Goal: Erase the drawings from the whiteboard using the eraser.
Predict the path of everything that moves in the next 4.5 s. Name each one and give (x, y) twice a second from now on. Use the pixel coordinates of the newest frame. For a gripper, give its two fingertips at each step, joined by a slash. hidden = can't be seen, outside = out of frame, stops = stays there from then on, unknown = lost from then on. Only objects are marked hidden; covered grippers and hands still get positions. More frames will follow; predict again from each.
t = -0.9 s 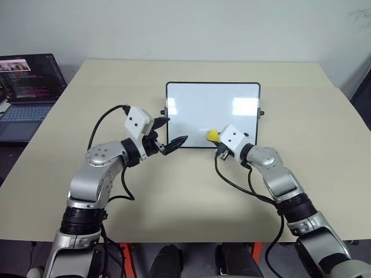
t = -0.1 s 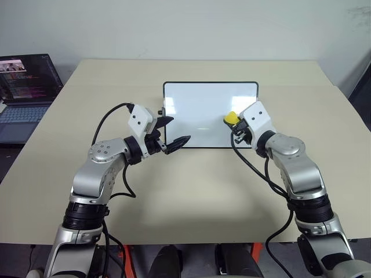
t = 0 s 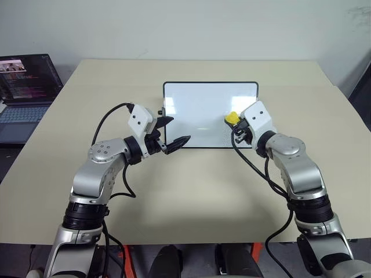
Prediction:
yellow and black eraser: (235, 120) (260, 132) (277, 151) (285, 162) (283, 160) (283, 160) (283, 160) (283, 160) (284, 161) (285, 162)
left gripper: (174, 118)/(191, 136) (188, 131)/(203, 151) (198, 140)/(209, 165) (203, 138)/(212, 166) (202, 138)/(210, 166) (200, 137)/(208, 165) (199, 139)/(208, 165) (188, 134)/(200, 157) (163, 147)/(183, 161) (135, 166)/(163, 169)
right gripper: (228, 123)/(239, 116) (253, 131)/(265, 128) (270, 147)/(283, 147) (278, 156)/(290, 156) (276, 155)/(289, 155) (276, 155)/(289, 155) (273, 155)/(292, 155) (272, 151)/(298, 151) (278, 160)/(306, 162) (285, 171)/(314, 176)

